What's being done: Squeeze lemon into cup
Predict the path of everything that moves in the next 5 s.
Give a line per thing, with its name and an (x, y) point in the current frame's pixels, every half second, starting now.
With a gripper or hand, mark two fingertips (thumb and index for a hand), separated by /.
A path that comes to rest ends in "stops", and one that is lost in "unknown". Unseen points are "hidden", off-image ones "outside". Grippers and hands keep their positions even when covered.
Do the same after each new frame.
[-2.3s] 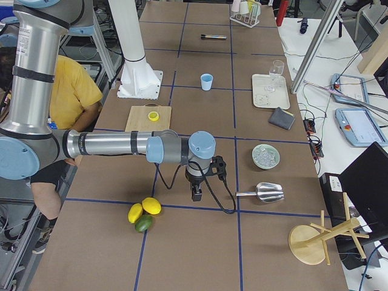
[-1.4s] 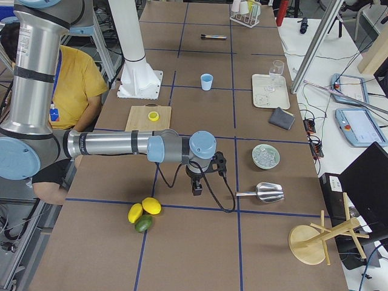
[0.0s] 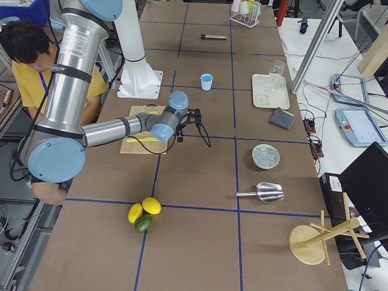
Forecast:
robot's right gripper: (176, 121)/(176, 136) (162, 111)/(161, 124) (153, 108)/(151, 121) (152, 108)/(150, 120) (152, 109)/(150, 120) (153, 110)/(150, 122) (153, 111)/(151, 122) (154, 112)/(152, 122) (155, 112)/(153, 122) (155, 113)/(154, 120) (157, 111)/(156, 119)

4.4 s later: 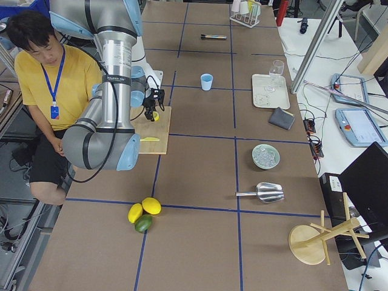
yellow lemon slice: (155, 115) (156, 114) (157, 113) (159, 112) (160, 110) (164, 105) (176, 96) (188, 86) (196, 80) (202, 76) (207, 73)
robot's right gripper: (155, 113)/(153, 121) (157, 111)/(155, 119) (158, 111)/(157, 117) (158, 110)/(157, 116) (159, 108)/(157, 114) (163, 103)/(161, 110) (171, 94)/(169, 101) (187, 85)/(185, 92) (199, 75)/(196, 82) (205, 71)/(202, 78) (207, 71)/(204, 77)

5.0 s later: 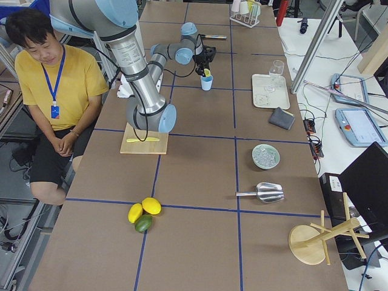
robot's left gripper: outside outside outside outside (219, 4)/(216, 7) (218, 18)/(216, 22) (220, 27)/(218, 32) (221, 30)/(220, 35) (220, 32)/(219, 36) (220, 35)/(219, 39) (219, 37)/(219, 40)
robot's right gripper: (207, 71)/(204, 77) (208, 72)/(205, 79) (208, 73)/(205, 80) (208, 71)/(204, 80) (206, 76)/(202, 88) (205, 95)/(203, 106) (205, 108)/(204, 121) (204, 115)/(204, 128) stops

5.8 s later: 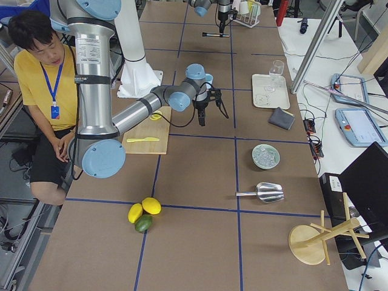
metal muddler with black tip: (216, 35) (215, 38) (215, 41) (215, 47) (216, 57) (214, 64) (212, 70) (211, 70) (211, 68) (211, 66) (217, 60)
hand on the right: (59, 147)/(61, 157) outside outside outside outside outside outside outside outside (51, 63)/(46, 67) (52, 64)/(47, 68)
robot's left gripper: (222, 36)/(221, 37) (222, 35)/(220, 36) (220, 38)/(217, 39) (225, 42)/(222, 43) (221, 51)/(219, 53) (220, 58)/(218, 60) (217, 64)/(215, 66) (216, 66)/(214, 68) (215, 67)/(213, 69) (215, 62)/(213, 64) (218, 47)/(216, 49)

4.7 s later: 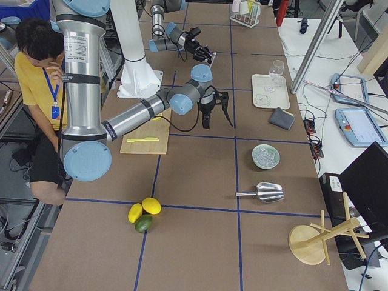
metal muddler with black tip: (210, 65) (220, 57) (229, 50) (234, 47) (228, 43) (217, 40) (215, 37) stops
robot's left gripper: (215, 56)/(212, 58) (223, 46)/(220, 48) (239, 44)/(237, 47) (242, 44)/(241, 47) (233, 39)/(232, 41) (221, 38)/(221, 40) stops

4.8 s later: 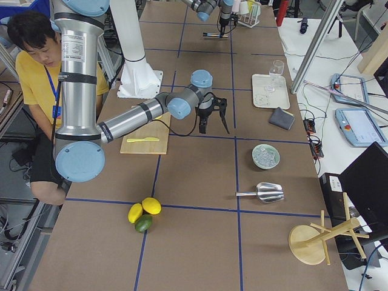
robot's left gripper: (221, 35)/(221, 38) (220, 35)/(220, 38) (221, 32)/(220, 38) (227, 20)/(225, 25) (228, 1)/(226, 6) outside outside stops
robot's right gripper: (206, 118)/(204, 133) (206, 118)/(204, 133) (206, 118)/(204, 133) (211, 127)/(209, 142) (216, 154)/(216, 173) (211, 181)/(212, 202) (210, 177)/(211, 198) (207, 171)/(209, 192) (207, 171)/(208, 192) (207, 170)/(210, 191) (208, 169)/(211, 189)

